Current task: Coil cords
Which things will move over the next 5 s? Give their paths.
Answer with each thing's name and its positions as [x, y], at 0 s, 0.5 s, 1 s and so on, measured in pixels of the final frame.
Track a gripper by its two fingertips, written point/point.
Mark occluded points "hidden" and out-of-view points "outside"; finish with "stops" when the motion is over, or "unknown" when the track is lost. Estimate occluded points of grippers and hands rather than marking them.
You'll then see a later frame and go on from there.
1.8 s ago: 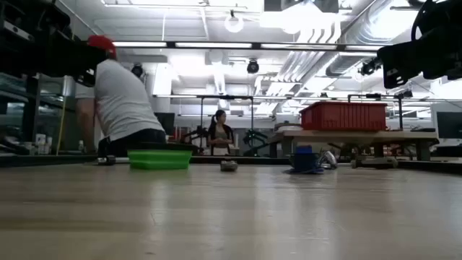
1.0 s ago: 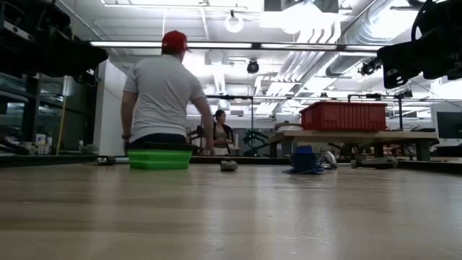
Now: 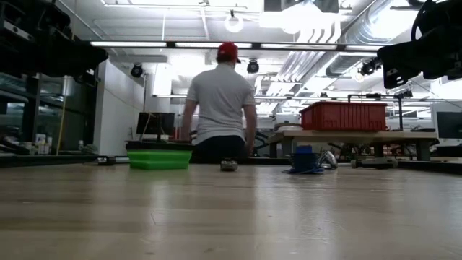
left gripper: outside outside outside outside outside outside outside outside [200, 91]/[214, 66] [217, 118]/[234, 95] [217, 121]/[234, 97]
right gripper: outside outside outside outside outside outside outside outside [342, 121]/[329, 106] [328, 154]/[313, 138] [309, 155]/[293, 142]

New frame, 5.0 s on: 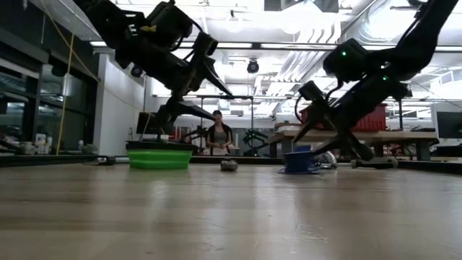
loose blue wire: [303, 168] hidden hidden hidden hidden [252, 10] [249, 12] hidden hidden [234, 11] [246, 5]

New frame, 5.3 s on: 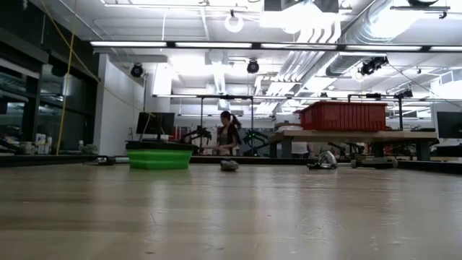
spool of blue wire: hidden hidden [209, 148] [209, 162] [209, 162] [209, 162] [185, 159] [125, 153] [140, 161] [159, 162] [159, 162]
loose blue wire: [253, 1] hidden [205, 150] [195, 160] [195, 160] [195, 160] [191, 127] [182, 42] [179, 40] [166, 51] [153, 60]
left gripper: outside outside outside [191, 36]/[199, 20] [178, 117]/[189, 101] [183, 145]/[192, 137] [191, 144]/[196, 142] outside outside outside outside
right gripper: outside outside outside outside outside outside outside outside [280, 21]/[276, 9] [257, 35]/[253, 21] [212, 54]/[205, 40]

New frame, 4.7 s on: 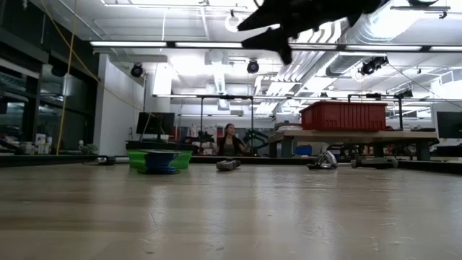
spool of blue wire: [159, 162] [159, 162] [159, 162] [159, 162] [159, 162] [158, 160] [192, 157] [279, 155] [304, 153] stops
loose blue wire: [159, 54] [149, 63] [140, 74] [144, 77] [153, 79] [168, 72] [204, 58] [267, 48] [275, 45] [265, 55] [254, 61]
left gripper: outside outside outside outside outside outside outside outside outside [134, 129]/[145, 122] [188, 117]/[201, 105]
right gripper: [241, 44]/[237, 28] [192, 61]/[184, 47] [158, 69]/[149, 56] [150, 78]/[142, 65] [146, 84]/[140, 73] [155, 69]/[151, 61] [169, 48]/[166, 45] outside outside outside outside

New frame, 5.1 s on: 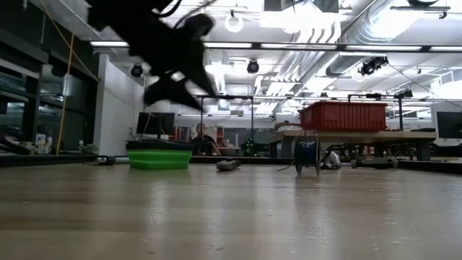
spool of blue wire: [308, 153] [308, 153] [307, 153] [307, 153] [299, 154] [261, 152] [189, 148] [209, 147] [241, 149] stops
loose blue wire: [253, 61] [249, 105] [250, 106] [251, 108] [248, 113] [243, 118] [217, 129] [221, 129] [228, 126] stops
left gripper: [204, 110]/[217, 97] [282, 92]/[296, 82] [296, 96]/[306, 88] [307, 90]/[312, 85] [302, 84]/[307, 79] outside outside outside outside outside outside
right gripper: outside outside outside outside outside outside [261, 13]/[258, 2] [276, 56]/[272, 46] [269, 92]/[265, 81] [253, 102]/[246, 93] [247, 110]/[238, 106]

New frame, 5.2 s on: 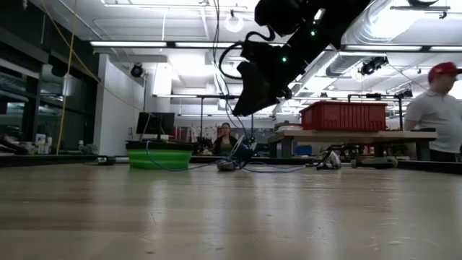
spool of blue wire: [243, 152] [243, 152] [242, 152] [242, 152] [241, 152] [245, 152] [251, 145] [278, 142] [342, 152] [345, 154] [306, 154]
loose blue wire: [228, 126] [230, 126] [230, 126] [230, 126] [230, 126] [230, 124] [229, 120] [240, 126] [259, 140] [258, 138] [249, 127]
left gripper: outside outside outside outside outside outside outside outside [202, 67]/[212, 53] [218, 54]/[227, 39] [236, 37]/[243, 23]
right gripper: [243, 116]/[233, 113] [239, 126]/[235, 122] [238, 106]/[232, 103] [239, 115]/[233, 112] [239, 125]/[234, 122] [244, 112]/[239, 109] [250, 86]/[245, 82] outside outside outside outside

